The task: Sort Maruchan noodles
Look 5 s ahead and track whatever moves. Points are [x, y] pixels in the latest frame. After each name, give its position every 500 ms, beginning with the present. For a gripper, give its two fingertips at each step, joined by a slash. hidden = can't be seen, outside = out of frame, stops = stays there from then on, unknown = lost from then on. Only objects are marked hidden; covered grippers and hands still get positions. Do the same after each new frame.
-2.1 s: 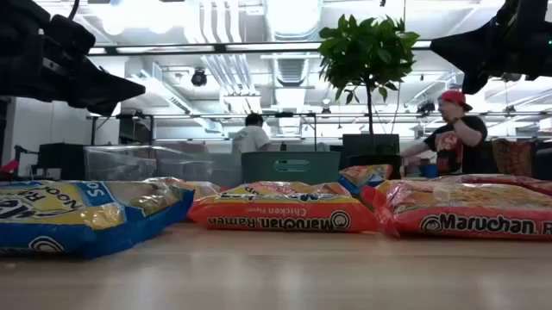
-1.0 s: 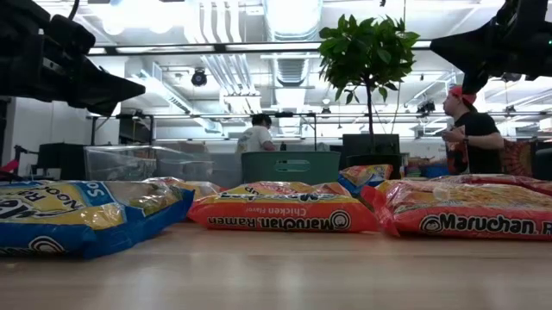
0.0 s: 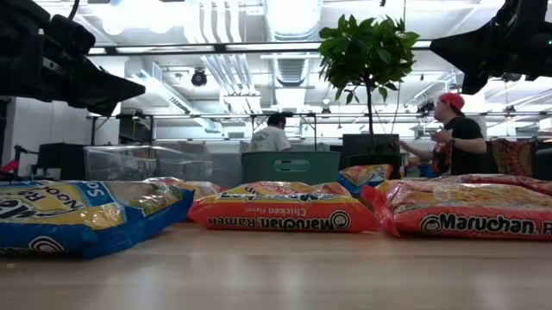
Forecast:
blue ramen packet: [365, 179] [365, 179] [365, 179] [365, 179] [365, 179] [365, 179] [365, 179] [365, 179] [366, 168] [367, 154] [368, 141]
robot's left gripper: [143, 92]/[143, 92] [143, 91]/[143, 91] outside outside outside [187, 24]/[187, 24] [217, 27]/[217, 27] [214, 36]/[214, 36] [214, 38]/[214, 38] [214, 37]/[214, 37] [212, 32]/[212, 32]
robot's right gripper: [426, 57]/[426, 57] [426, 57]/[426, 57] [427, 38]/[427, 39] [413, 7]/[413, 9] [394, 63]/[395, 64] [441, 146]/[442, 147] [423, 150]/[430, 153] [383, 153]/[402, 165] [378, 184]/[397, 193] [382, 185]/[383, 186] [374, 129]/[374, 129]

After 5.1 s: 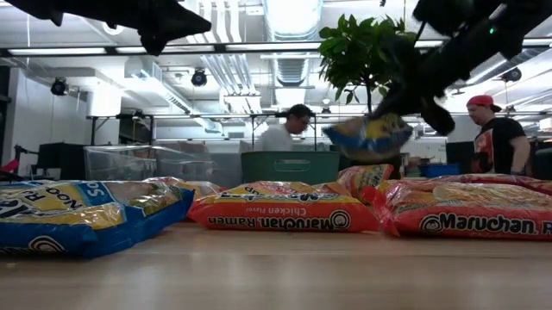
blue ramen packet: [368, 138] [319, 60] [254, 63] [235, 85] [279, 125] [290, 161] [291, 174] stops
robot's left gripper: [209, 27]/[209, 27] [182, 7]/[182, 7] [167, 7]/[167, 7] [155, 4]/[155, 4] [155, 5]/[155, 5] [155, 5]/[155, 5] [156, 5]/[156, 5] [159, 7]/[159, 7] [170, 10]/[170, 10] [200, 34]/[200, 34] [242, 65]/[243, 60]
robot's right gripper: [370, 113]/[370, 113] [325, 40]/[325, 40] [260, 41]/[260, 41] [243, 66]/[243, 66] [276, 110]/[276, 110] [280, 134]/[280, 134] [284, 150]/[284, 149] [280, 145]/[280, 135] [301, 112]/[304, 106] [334, 89]/[337, 89] [360, 66]/[361, 68]

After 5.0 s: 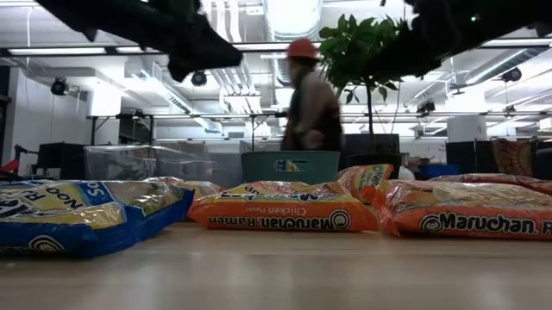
robot's left gripper: [242, 65]/[243, 60] [288, 127]/[291, 125] [290, 157]/[294, 159] [283, 172]/[284, 173] [288, 154]/[288, 154] [297, 141]/[297, 141] [301, 88]/[301, 88] [229, 91]/[229, 91] [208, 144]/[208, 144] [201, 170]/[201, 170] [211, 199]/[211, 199]
robot's right gripper: [360, 66]/[361, 68] [391, 51]/[390, 53] [407, 51]/[406, 54] [407, 55]/[406, 57] [407, 54]/[406, 57] [407, 55]/[406, 57] [407, 59]/[407, 61] [407, 95]/[407, 99] [364, 90]/[364, 95] [354, 123]/[360, 134] [353, 154]/[375, 179]

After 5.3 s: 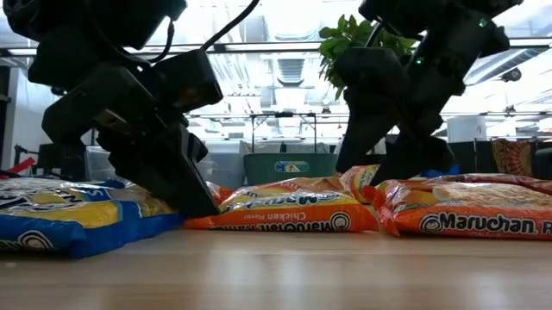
orange chicken ramen packet: [285, 207] [292, 206] [290, 192] [289, 178] [287, 139] [288, 138] [290, 141] [304, 150] [279, 171] [282, 194] [277, 199]
robot's left gripper: [212, 218]/[212, 218] [225, 215]/[225, 215] [233, 213]/[233, 213] [234, 190]/[234, 190] [235, 42]/[234, 42] [235, 57]/[232, 37] [270, 105]/[273, 80] [278, 108]/[279, 105] [264, 70]/[264, 70] [232, 57]/[232, 57] [250, 176]/[250, 176]
robot's right gripper: [339, 173]/[365, 196] [303, 189]/[330, 212] [273, 157]/[290, 181] [279, 158]/[279, 158] [283, 98]/[283, 98] [283, 87]/[283, 87] [283, 87]/[283, 87] [283, 87]/[283, 87] [285, 49]/[288, 55] [319, 47]/[325, 61] [328, 192]/[342, 198]

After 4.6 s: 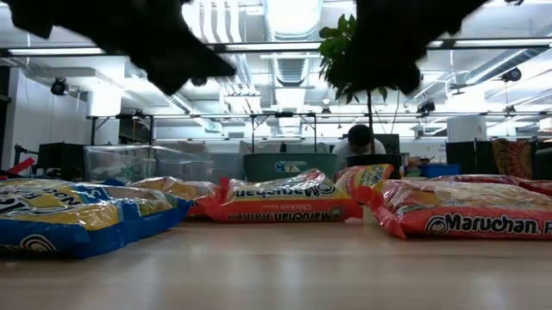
orange chicken ramen packet: [283, 199] [276, 199] [269, 198] [266, 198] [266, 198] [266, 198] [266, 197] [267, 189] [269, 171] [269, 161] [268, 161]
robot's left gripper: [234, 76]/[234, 76] [251, 188]/[251, 188] [239, 206]/[239, 206] [239, 206]/[239, 206] [240, 206]/[240, 206] [241, 205]/[241, 205] [243, 206]/[243, 206] [244, 202]/[244, 202] [239, 111]/[239, 111] [251, 99]/[253, 93] [254, 136]/[254, 130]
robot's right gripper: [329, 87]/[338, 99] [324, 193]/[338, 201] [311, 148]/[324, 162] [303, 149]/[313, 157] [302, 152]/[315, 165] [278, 163]/[306, 188] [254, 180]/[277, 205] [260, 183]/[266, 190] [260, 151]/[261, 151] [255, 137]/[256, 138] [257, 142]/[258, 142]

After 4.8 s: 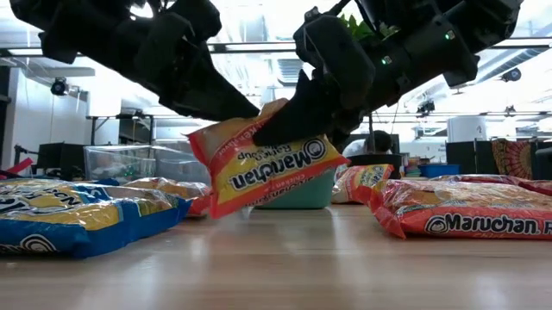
orange chicken ramen packet: [268, 160] [267, 162] [265, 154] [255, 120] [235, 152] [226, 171] stops
robot's left gripper: [254, 122]/[255, 116] [248, 147]/[242, 141] [246, 145]/[246, 144] [244, 108]/[244, 108] [202, 70]/[202, 70] [214, 99]/[214, 99] [222, 142]/[221, 146] [220, 156]/[219, 159] [222, 142]/[222, 142] [218, 61]/[218, 61] [216, 102]/[214, 95]
robot's right gripper: [256, 140]/[257, 140] [258, 141]/[258, 142] [258, 141]/[259, 143] [269, 70]/[275, 86] outside/[310, 19] [310, 88]/[315, 98] [305, 122]/[313, 129] [306, 116]/[313, 124] [311, 123]/[318, 129] [312, 123]/[318, 130] [341, 135]/[339, 149]

